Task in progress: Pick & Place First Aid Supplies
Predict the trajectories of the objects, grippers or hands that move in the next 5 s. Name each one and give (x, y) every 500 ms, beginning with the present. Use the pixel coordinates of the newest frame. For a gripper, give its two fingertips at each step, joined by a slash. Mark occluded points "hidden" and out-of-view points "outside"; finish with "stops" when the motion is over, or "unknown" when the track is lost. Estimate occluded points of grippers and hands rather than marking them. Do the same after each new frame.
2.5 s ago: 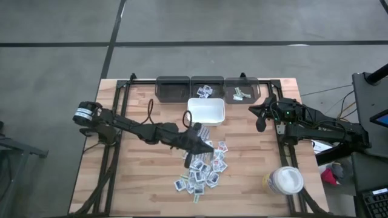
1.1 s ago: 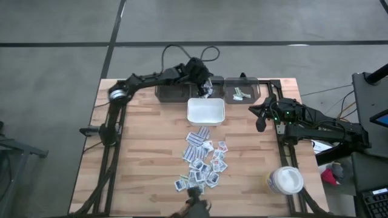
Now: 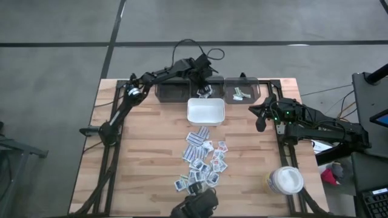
robot's left gripper: (204, 81)/(206, 85) (201, 83)/(203, 88) (195, 107)/(197, 113) (184, 130)/(186, 136) (181, 155)/(184, 161) (179, 172)/(182, 176) (179, 179)/(183, 183) (177, 180)/(180, 185) (173, 176)/(175, 179) (169, 173)/(169, 173) (178, 169)/(178, 169)

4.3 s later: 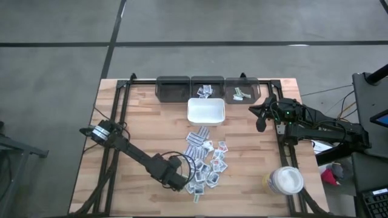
white and blue wipe packet: hidden hidden hidden (208, 163) (212, 136) (212, 110) hidden (207, 90) stops
robot's left gripper: (168, 173)/(169, 173) (171, 171)/(171, 171) (194, 168)/(194, 168) (203, 167)/(203, 167) (210, 126)/(210, 126) (208, 91)/(208, 91) (208, 81)/(208, 81) (206, 84)/(206, 84) (205, 82)/(205, 85) (204, 78)/(207, 83) (205, 105)/(208, 110)

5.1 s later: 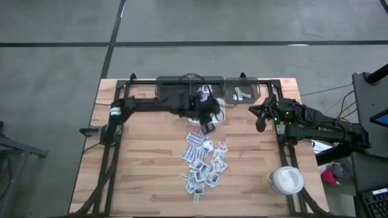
robot's left gripper: (206, 111)/(209, 116) (198, 136)/(200, 142) (188, 151)/(188, 156) (199, 161)/(198, 167) (204, 156)/(203, 162) (203, 157)/(202, 162) (201, 155)/(200, 160) (200, 156)/(199, 159) (199, 158)/(199, 158) (204, 158)/(204, 158) (214, 148)/(214, 148)

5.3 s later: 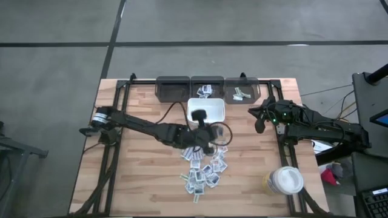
white and blue wipe packet: (219, 132) (213, 100) (209, 84) (208, 84) (206, 88) stops
robot's left gripper: (216, 123)/(216, 123) (207, 93)/(207, 93) (202, 75)/(202, 75) (205, 75)/(205, 75) (204, 81)/(204, 81) (203, 80)/(204, 82) (200, 78)/(202, 83) (202, 109)/(204, 114) (200, 146)/(203, 151) (196, 160)/(199, 165) (201, 161)/(204, 166)
robot's right gripper: (248, 111)/(248, 110) (248, 112)/(248, 111) (243, 112)/(243, 111) (242, 112)/(242, 111) (242, 112)/(242, 111) (242, 112)/(242, 111) (242, 112)/(242, 111) (242, 113)/(243, 112) (242, 118)/(242, 116) (244, 118)/(244, 117) (255, 118)/(254, 116)

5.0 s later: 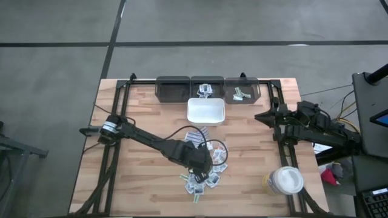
robot's left gripper: (201, 161)/(204, 166) (199, 165)/(201, 170) (196, 169)/(200, 172) (195, 174)/(199, 177) (196, 173)/(201, 175) (197, 171)/(201, 173) (197, 171)/(200, 173) (198, 171)/(199, 172) (199, 171)/(199, 171) (198, 171)/(200, 172) (200, 172)/(203, 173)

